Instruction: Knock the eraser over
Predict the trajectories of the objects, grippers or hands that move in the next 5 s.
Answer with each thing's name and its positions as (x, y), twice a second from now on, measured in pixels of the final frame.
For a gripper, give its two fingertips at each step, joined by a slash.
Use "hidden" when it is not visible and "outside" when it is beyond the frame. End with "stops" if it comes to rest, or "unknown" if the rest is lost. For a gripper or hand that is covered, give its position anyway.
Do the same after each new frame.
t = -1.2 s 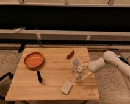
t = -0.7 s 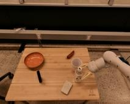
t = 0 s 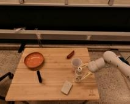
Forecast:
robot's right gripper: (81, 79)/(77, 67) (81, 79)/(77, 67) (81, 79)/(77, 67) (83, 77)/(79, 65) (82, 78)/(76, 66) (80, 80)/(71, 69) (77, 82)/(67, 73) (74, 84)/(62, 78) (71, 85)/(58, 81) (66, 83)/(53, 81) (62, 79)/(49, 78)

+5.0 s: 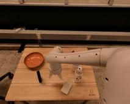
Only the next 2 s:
black eraser: (39, 76) (39, 76) (37, 76) (34, 78) (32, 85)
robot's right gripper: (62, 79)/(49, 78) (56, 80)/(43, 81) (52, 81)/(39, 81) (48, 79)/(35, 81) (47, 80)/(34, 82)

